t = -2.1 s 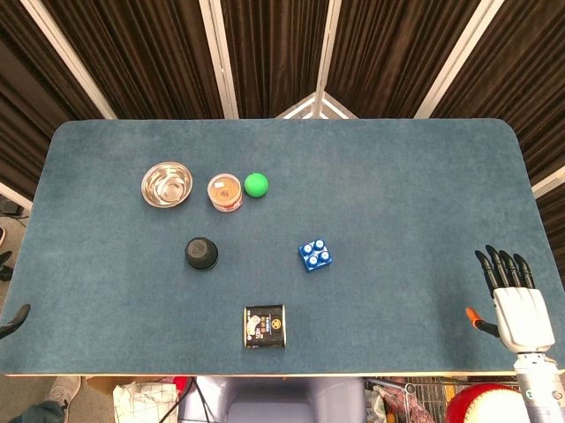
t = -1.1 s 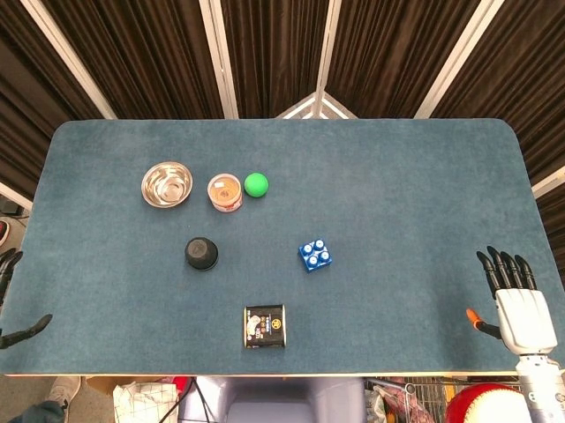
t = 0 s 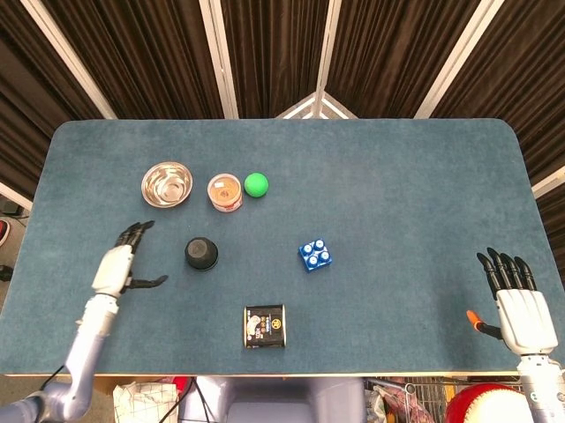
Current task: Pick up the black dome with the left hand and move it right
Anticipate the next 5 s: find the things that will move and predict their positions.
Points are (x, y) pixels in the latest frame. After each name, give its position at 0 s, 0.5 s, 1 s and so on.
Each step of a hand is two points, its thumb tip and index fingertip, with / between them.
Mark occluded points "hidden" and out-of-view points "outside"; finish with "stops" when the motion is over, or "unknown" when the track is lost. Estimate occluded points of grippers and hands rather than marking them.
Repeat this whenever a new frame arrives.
black dome: (201, 253) (201, 253) (201, 253) (202, 254) (202, 254) (200, 251) (201, 246) (201, 241) (227, 259) (229, 266) (205, 252)
black round dice tray: (202, 256) (202, 256) (202, 256) (203, 256) (203, 256) (200, 253) (201, 247) (199, 242) (230, 263) (234, 271) (204, 253)
left robot hand: (167, 277)/(154, 222) (192, 280)/(184, 227) (200, 280)/(193, 227) (206, 277)/(200, 227) (205, 273)/(202, 232) (202, 271)/(201, 233) (201, 266)/(207, 227) (196, 260)/(210, 224) (225, 283)/(235, 240) (228, 290)/(238, 246) (202, 273)/(213, 234)

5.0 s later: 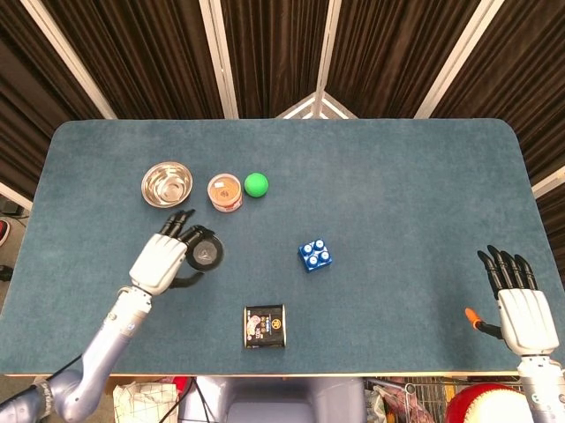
black dome: (205, 252) (200, 260) (215, 273) (202, 263) (202, 256) (204, 254) (206, 257) (206, 258) (206, 258) (207, 257) (215, 252)
black round dice tray: (204, 253) (199, 261) (217, 277) (204, 266) (203, 258) (204, 256) (207, 259) stops
left robot hand: (202, 273)/(213, 234) (197, 281)/(209, 240) (220, 295)/(222, 256) (201, 285)/(208, 244) (202, 277)/(208, 237) (204, 274)/(209, 235) (206, 276)/(211, 237) (205, 278)/(211, 235) (204, 275)/(209, 233) (204, 272)/(209, 239) (210, 270)/(216, 233)

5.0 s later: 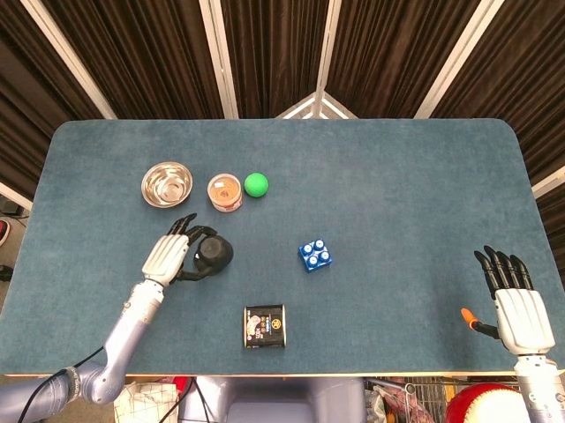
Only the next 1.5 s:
black dome: (215, 252) (244, 252) (258, 260) (260, 264)
left robot hand: (210, 270)/(216, 233) (238, 269)/(245, 234) (253, 275)/(260, 241) (251, 279)/(260, 224)

